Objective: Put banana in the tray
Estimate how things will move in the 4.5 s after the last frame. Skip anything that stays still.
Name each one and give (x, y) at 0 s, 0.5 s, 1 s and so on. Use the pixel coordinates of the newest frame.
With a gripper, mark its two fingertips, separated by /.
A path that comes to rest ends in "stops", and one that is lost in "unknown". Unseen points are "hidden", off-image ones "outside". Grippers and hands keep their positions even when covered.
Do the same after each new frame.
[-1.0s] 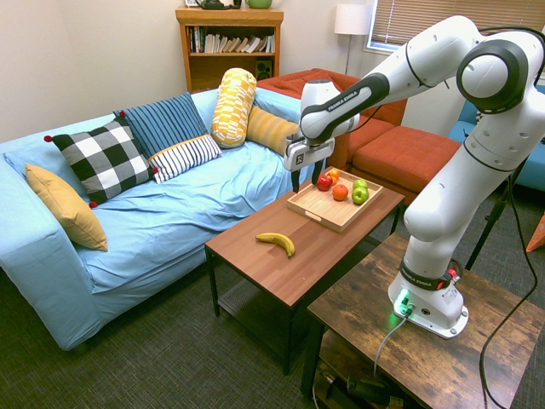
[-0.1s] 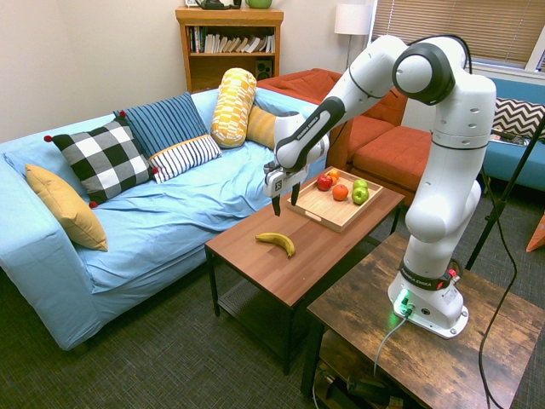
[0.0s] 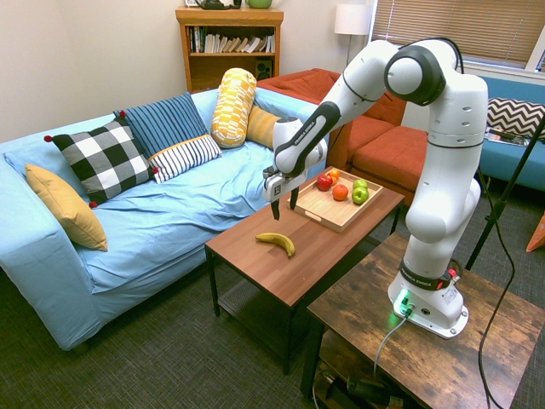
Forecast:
yellow banana: (278, 241) (278, 241) (278, 241) (278, 240) (278, 239) (281, 233) (298, 206) (314, 185) (324, 190) (326, 202)
robot gripper: (277, 220)/(292, 210) (278, 237)/(292, 227) (276, 245)/(289, 235) (277, 244)/(288, 236) (278, 244)/(286, 236) (282, 237)/(288, 231) (298, 210)/(304, 204) (314, 188)/(320, 183) (324, 194)/(331, 189) (327, 204)/(333, 200)

